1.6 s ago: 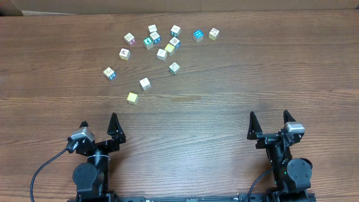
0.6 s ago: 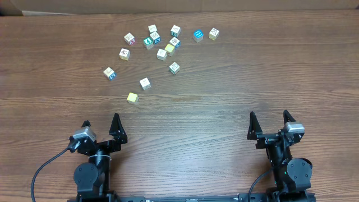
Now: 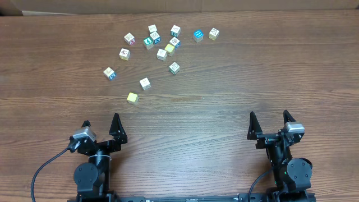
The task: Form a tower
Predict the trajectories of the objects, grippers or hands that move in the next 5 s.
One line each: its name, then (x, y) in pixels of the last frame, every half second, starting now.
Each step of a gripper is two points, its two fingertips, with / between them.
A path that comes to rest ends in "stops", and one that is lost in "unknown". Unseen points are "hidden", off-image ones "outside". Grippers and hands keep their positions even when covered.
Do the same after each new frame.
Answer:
robot's right gripper: (253, 113)/(283, 111) (253, 113)/(283, 111) (253, 113)/(283, 111) (253, 113)/(283, 111) (253, 113)/(283, 111) (251, 116)/(279, 114) (260, 83)/(293, 79) (219, 36)/(247, 34) (165, 44)/(180, 38) (137, 84)/(151, 73) (128, 88)/(139, 78)

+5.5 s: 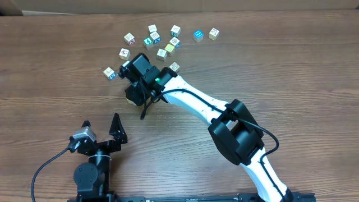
robot's right gripper: (129, 98)/(137, 91) (126, 106)/(132, 97) (127, 106)/(133, 96) (129, 105)/(134, 98) (131, 103)/(135, 99) (166, 81)/(171, 78) (220, 74)/(226, 74) (219, 72)/(225, 72) (218, 72)/(224, 71) (217, 73)/(225, 73) (213, 73)/(230, 72)

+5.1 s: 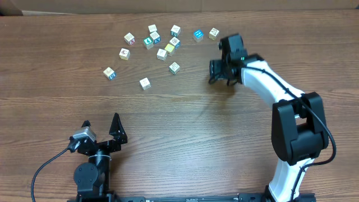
robot's right gripper: (212, 69)/(230, 67) (199, 36)/(225, 34) (178, 61)/(197, 57) (166, 70)/(182, 62) (169, 67)/(180, 61) (170, 70)/(178, 66) (173, 69)/(178, 67) (180, 62)/(185, 61) (211, 61)/(217, 61) (217, 72)/(222, 72) (219, 70)/(224, 70)

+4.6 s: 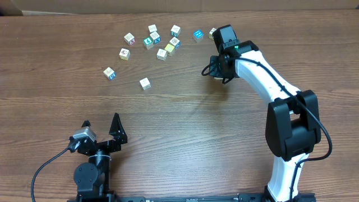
robot's right gripper: (217, 72)/(222, 72) (220, 70)/(225, 70) (219, 69)/(225, 69) (218, 70)/(226, 70) (210, 68)/(235, 72) (214, 69)/(232, 72) (214, 73)/(229, 75) (215, 74)/(228, 75) stops

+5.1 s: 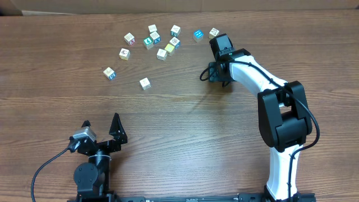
robot's right gripper: (213, 76)/(229, 75) (209, 60)/(230, 59) (179, 61)/(199, 58) (160, 76)/(181, 69) (160, 78)/(181, 71) (160, 80)/(182, 73) (159, 81)/(180, 74) (157, 82)/(179, 74) (156, 84)/(178, 75) (154, 82)/(175, 73) (146, 85)/(166, 76)

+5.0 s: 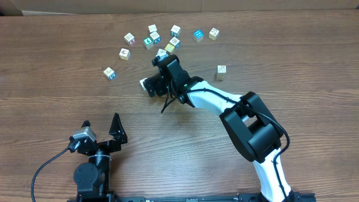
robot's right gripper: (146, 85)/(166, 76) (146, 85)/(166, 76) (146, 85)/(166, 75) (144, 83)/(163, 74) (143, 84)/(161, 75) (141, 85)/(160, 75) (139, 81)/(156, 72) (138, 87)/(154, 78) (146, 85)/(154, 80) (150, 83)/(155, 81) (168, 80)/(173, 78)

